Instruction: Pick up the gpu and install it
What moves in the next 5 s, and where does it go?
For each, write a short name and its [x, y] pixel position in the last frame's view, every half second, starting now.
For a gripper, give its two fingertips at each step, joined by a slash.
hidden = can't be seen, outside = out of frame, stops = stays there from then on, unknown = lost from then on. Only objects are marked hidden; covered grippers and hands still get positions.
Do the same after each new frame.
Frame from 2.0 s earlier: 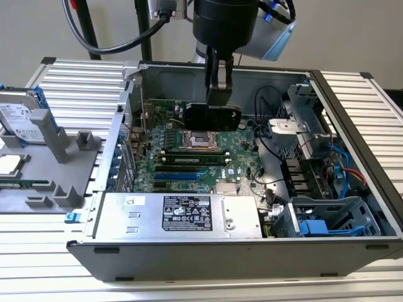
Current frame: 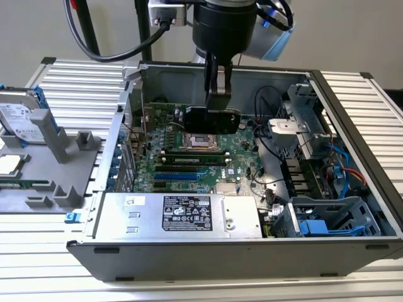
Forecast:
green graphics card with black cooler: [193, 120] [193, 120] [193, 122] [193, 123] [193, 123] [192, 124] [192, 125] [192, 126] stops
gripper: [210, 116]/[210, 116] [210, 117]/[210, 117] [210, 118]/[210, 118] [210, 119]/[210, 119] [209, 120]/[209, 120] [209, 121]/[209, 121] [209, 122]/[209, 122] [209, 123]/[209, 123] stops

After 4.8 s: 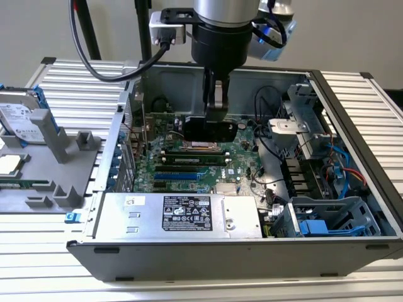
gripper: [208, 125]/[208, 125] [208, 126]/[208, 126] [208, 127]/[208, 127] [208, 127]/[208, 127] [208, 128]/[208, 128] [208, 129]/[208, 129] [208, 130]/[208, 130] [207, 131]/[207, 131] stops

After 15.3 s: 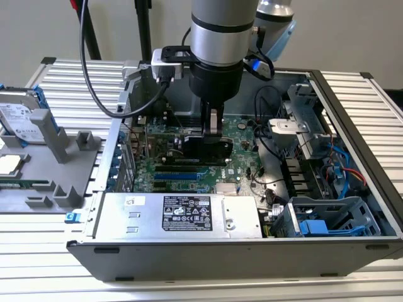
green graphics card with black cooler: [190, 147] [190, 147] [190, 147] [190, 148] [190, 148] [190, 148] [190, 149] [189, 150] [188, 152] [188, 154] [187, 155]
gripper: [206, 144]/[206, 144] [206, 145]/[206, 145] [206, 145]/[206, 145] [206, 145]/[206, 145] [205, 146]/[205, 146] [205, 146]/[205, 146] [205, 147]/[205, 147] [205, 147]/[205, 147] [204, 149]/[204, 149] [203, 151]/[203, 151] [201, 153]/[201, 153]

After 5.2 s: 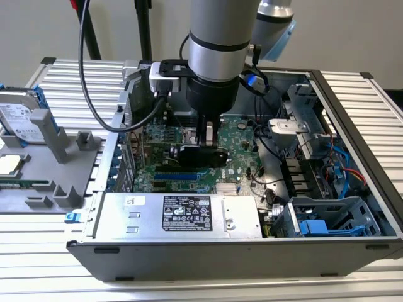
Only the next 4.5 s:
green graphics card with black cooler: [186, 155] [186, 157] [186, 158] [186, 159] [184, 161] [182, 162] [181, 163] [179, 164] stops
gripper: [201, 154]/[201, 154] [201, 156]/[201, 156] [201, 157]/[201, 157] [201, 158]/[201, 158] [201, 159]/[201, 159] [199, 160]/[199, 160] [196, 162]/[196, 162] [194, 164]/[194, 164] stops

